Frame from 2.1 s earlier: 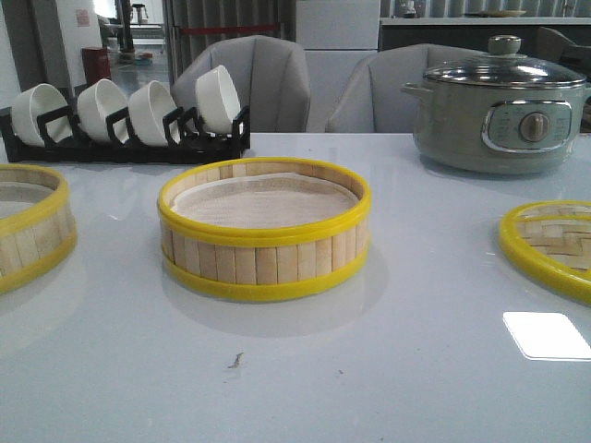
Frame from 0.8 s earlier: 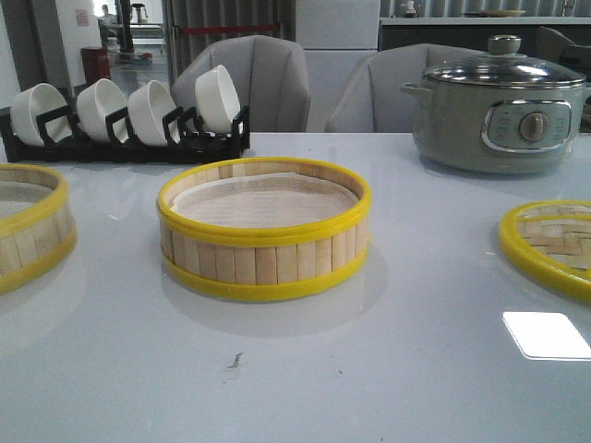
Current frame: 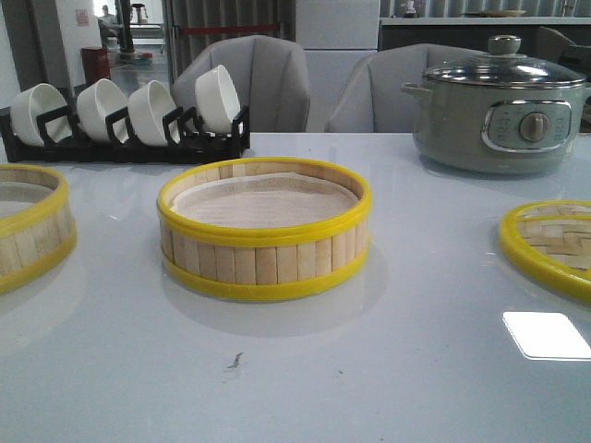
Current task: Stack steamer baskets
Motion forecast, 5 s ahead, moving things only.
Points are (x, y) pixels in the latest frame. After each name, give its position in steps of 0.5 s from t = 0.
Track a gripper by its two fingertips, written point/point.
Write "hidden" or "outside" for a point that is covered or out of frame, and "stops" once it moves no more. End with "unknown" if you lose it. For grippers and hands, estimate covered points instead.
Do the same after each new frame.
bamboo steamer basket with yellow rims: (30, 226) (30, 226) (30, 226) (33, 218) (55, 203) (158, 185) (244, 170) (257, 173) (263, 178) stops
left gripper: outside outside (7, 189)/(61, 189) (32, 206)/(72, 212) (80, 185)/(101, 186) (217, 166)/(238, 168) (332, 152)/(353, 155) (346, 163)/(369, 165) (349, 165)/(373, 167) (332, 120)/(358, 120) (315, 75)/(344, 74)

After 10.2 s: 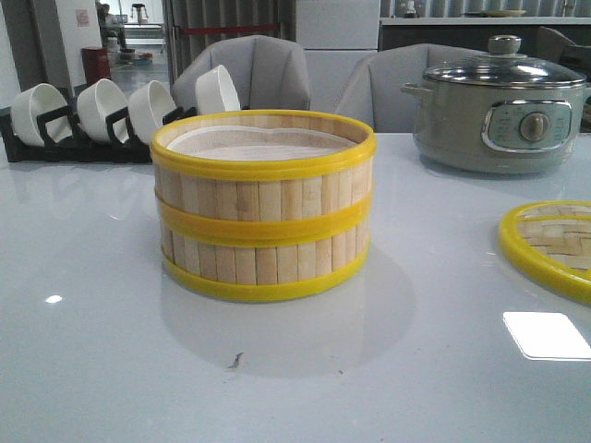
woven steamer lid with yellow rim: (556, 247) (556, 247) (556, 247) (556, 247) (556, 247) (556, 247) (555, 247) (553, 230) (548, 178) (543, 125) (431, 61)

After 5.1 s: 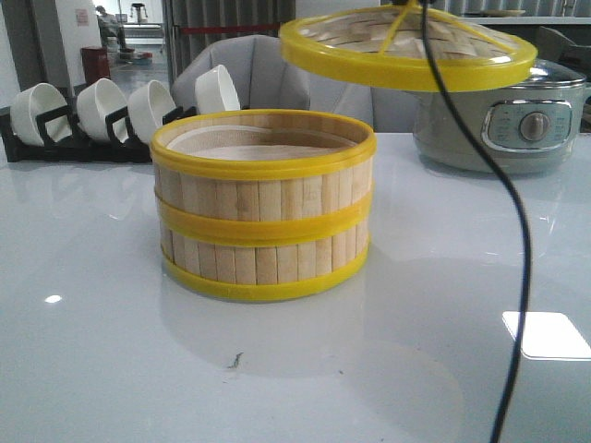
woven steamer lid with yellow rim: (407, 49) (322, 82) (263, 106) (263, 110) (262, 119) (262, 129) stops
right gripper: (400, 4)/(427, 3) (313, 38)/(339, 37) (254, 64)/(279, 62) (253, 69)/(278, 67) (248, 77)/(280, 74) (243, 85)/(282, 80) outside outside outside outside outside

